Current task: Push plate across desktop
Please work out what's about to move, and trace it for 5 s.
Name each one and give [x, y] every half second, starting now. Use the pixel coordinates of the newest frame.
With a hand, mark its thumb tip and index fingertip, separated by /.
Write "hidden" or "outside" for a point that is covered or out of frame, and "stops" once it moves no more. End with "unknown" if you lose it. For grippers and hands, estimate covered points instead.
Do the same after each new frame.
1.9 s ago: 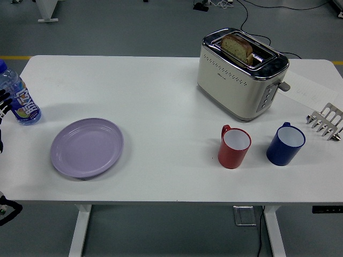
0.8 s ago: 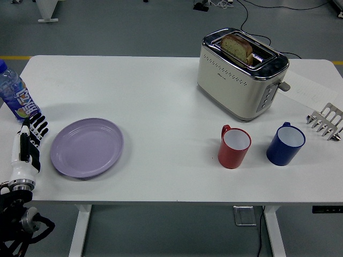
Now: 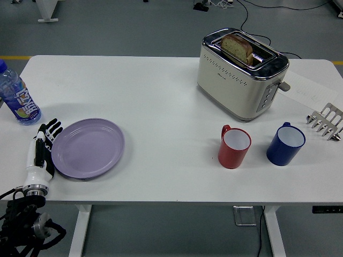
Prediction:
purple plate: [88, 148] [96, 149] [106, 149] [113, 150] [119, 150] [124, 151] [130, 152] [136, 154] [141, 155] [145, 155] [150, 155]
black and white robot hand: [43, 125]/[56, 119] [51, 124]/[64, 118] [59, 122]/[72, 116] [66, 122]/[80, 116] [72, 121]/[85, 115] [77, 120]/[91, 114] [83, 120]/[98, 114] [90, 120]/[104, 115] [96, 120]/[110, 115] [101, 121]/[115, 116] [106, 122]/[121, 117]

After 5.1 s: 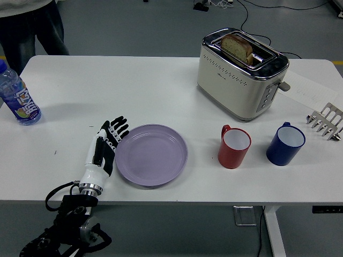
purple plate: [151, 155] [161, 156] [167, 157] stops
black and white robot hand: [108, 122]/[123, 117] [118, 124]/[133, 120] [126, 126]/[141, 122] [115, 119]/[130, 115] [99, 108]/[115, 105] [59, 93]/[76, 91] [10, 90]/[26, 87] [0, 95]/[4, 88] [0, 107]/[4, 97] [0, 117]/[8, 102] [0, 118]/[7, 103]

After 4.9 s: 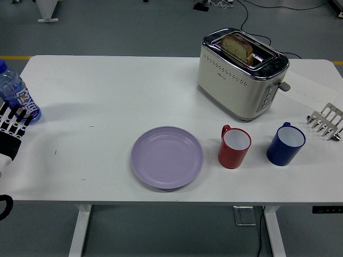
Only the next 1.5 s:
black and white robot hand: [0, 118]/[7, 103] [0, 117]/[7, 101] [0, 118]/[5, 105] [0, 122]/[2, 117]

